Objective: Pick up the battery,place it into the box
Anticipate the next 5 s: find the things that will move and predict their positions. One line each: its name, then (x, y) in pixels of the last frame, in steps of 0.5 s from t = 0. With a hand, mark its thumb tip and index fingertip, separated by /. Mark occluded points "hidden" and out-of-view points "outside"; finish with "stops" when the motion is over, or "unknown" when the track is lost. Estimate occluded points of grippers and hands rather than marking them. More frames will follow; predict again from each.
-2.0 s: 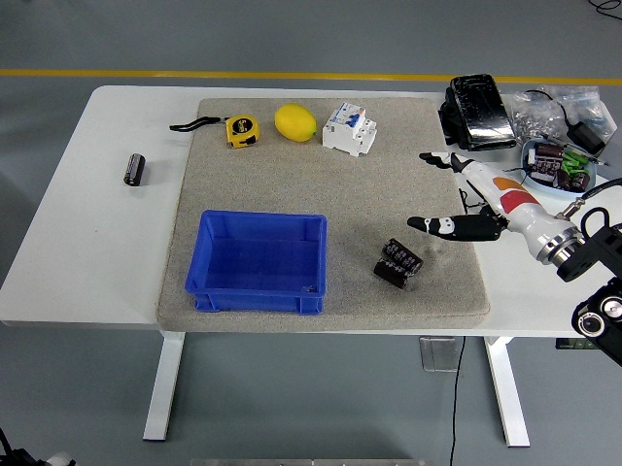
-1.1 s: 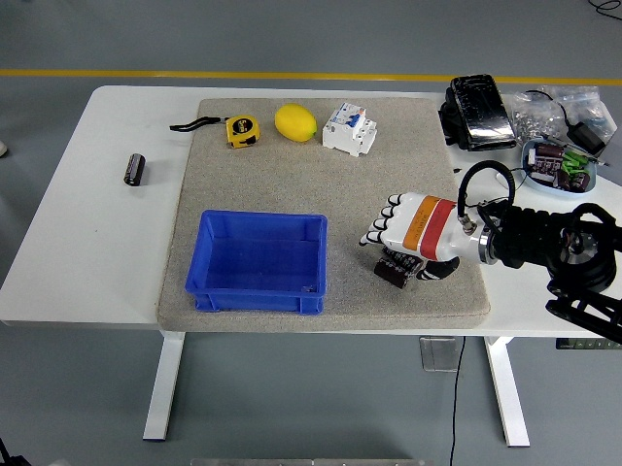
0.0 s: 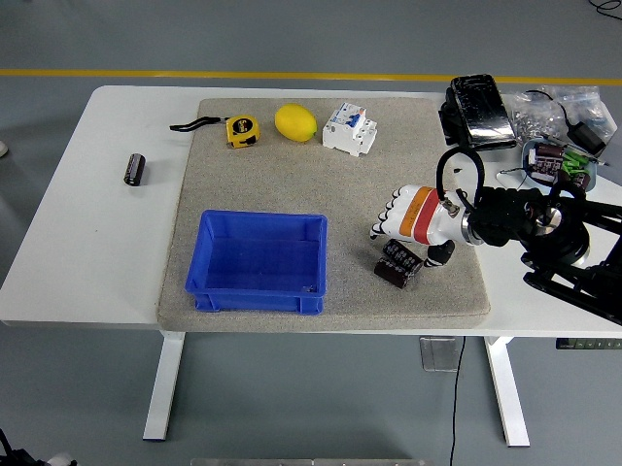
black cylindrical battery: (402, 256) (402, 256) (402, 256) (401, 259) (398, 258) (394, 244) (316, 215) (283, 261) (286, 276) stops
white five-fingered robot hand: (425, 264)/(371, 238) (430, 272)/(378, 246) (419, 274)/(370, 248) (412, 275)/(375, 253) (411, 272)/(377, 250) (405, 259)/(375, 239) (328, 236)/(296, 206) (305, 263)/(260, 231) (333, 279)/(271, 224) (389, 278)/(335, 233) (415, 289)/(371, 248)

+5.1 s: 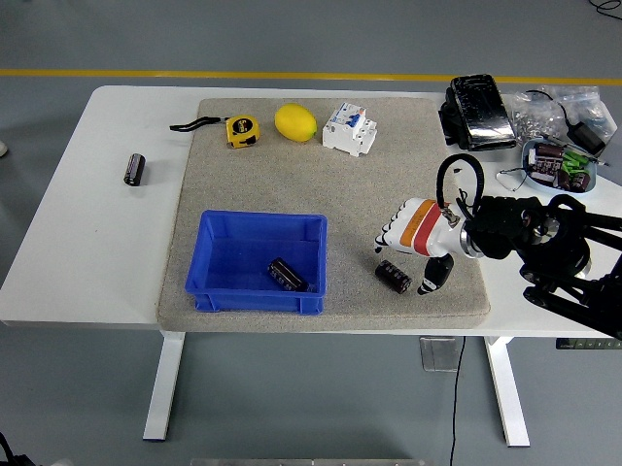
black cylindrical battery: (394, 277) (394, 277) (396, 276) (404, 277) (413, 279) (414, 279) (414, 277) (415, 275) (416, 278) (414, 273) (411, 261)
white five-fingered robot hand: (419, 292)/(377, 251) (408, 302)/(366, 263) (405, 298)/(375, 270) (404, 289)/(383, 272) (415, 295)/(379, 271) (419, 302)/(367, 272) (423, 294)/(378, 267) (431, 280)/(397, 251) (424, 296)/(395, 261) (411, 281)/(383, 244) (404, 270)/(378, 231)
human hand on the left: outside outside outside outside outside outside outside (144, 4)/(142, 12) (156, 58)/(159, 66) (195, 41)/(197, 48) (249, 35)/(246, 43)
human hand on the right: outside outside outside outside outside outside outside outside (407, 32)/(417, 49) (434, 161)/(456, 179) (451, 195)/(471, 205)

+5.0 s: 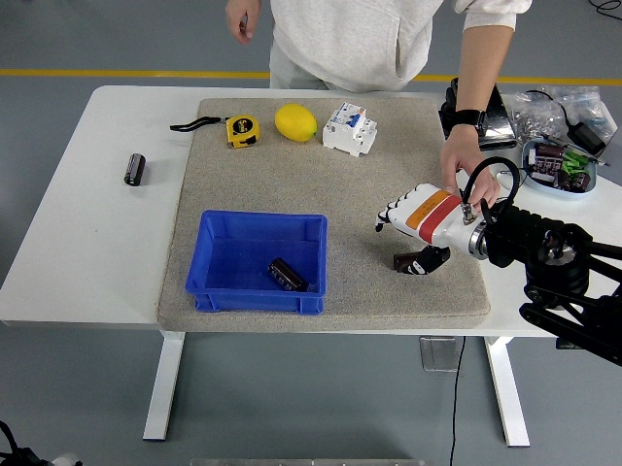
black cylindrical battery: (411, 261) (410, 258) (404, 259) (404, 259) (404, 259) (404, 259) (405, 261) (400, 256) (354, 245) (299, 241) (293, 237)
white five-fingered robot hand: (404, 270)/(378, 231) (388, 262)/(394, 216) (379, 265)/(397, 219) (372, 267)/(383, 212) (381, 276)/(382, 220) (392, 283)/(391, 232) (399, 283)/(401, 239) (395, 277)/(398, 237) (351, 267)/(349, 225) (299, 265)/(292, 220) (294, 262)/(285, 217)
human hand on the left: (249, 35)/(246, 43) (259, 20)/(256, 27) (258, 27)/(255, 34) (245, 36)/(245, 44) (228, 43)/(229, 49) (227, 52)/(227, 58) (228, 56)/(228, 63) (230, 57)/(230, 64) (230, 56)/(231, 63) (221, 46)/(222, 53) (196, 27)/(198, 34)
human hand on the right: (451, 195)/(471, 205) (401, 247)/(428, 252) (405, 185)/(426, 191) (409, 99)/(421, 101) (380, 55)/(388, 56) (363, 46)/(368, 49) (360, 47)/(364, 51) (362, 46)/(366, 50) (362, 47)/(367, 52) (343, 56)/(348, 62) (294, 71)/(301, 80)

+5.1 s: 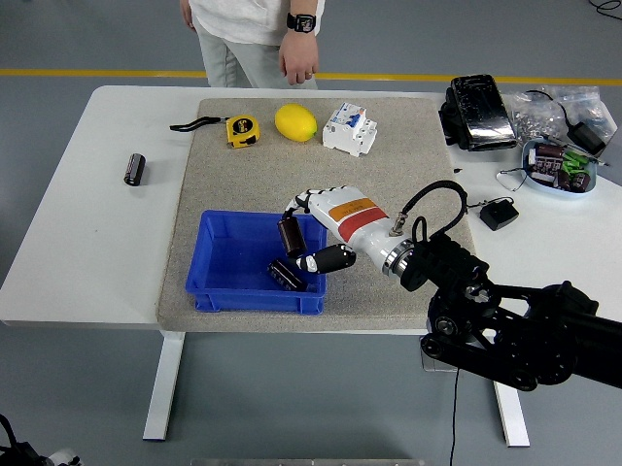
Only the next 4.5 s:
black cylindrical battery: (292, 237) (298, 245) stops
white five-fingered robot hand: (293, 261)/(284, 217) (295, 244)/(291, 183) (348, 195)/(355, 132) (446, 157)/(436, 136) (489, 152)/(474, 161) (514, 151)/(494, 152) (520, 153)/(498, 153) (521, 155)/(498, 156) (522, 154)/(497, 156) (525, 150)/(500, 152)
human hand on the right: (284, 74)/(292, 84) (134, 56)/(142, 65) outside outside outside outside outside outside outside outside

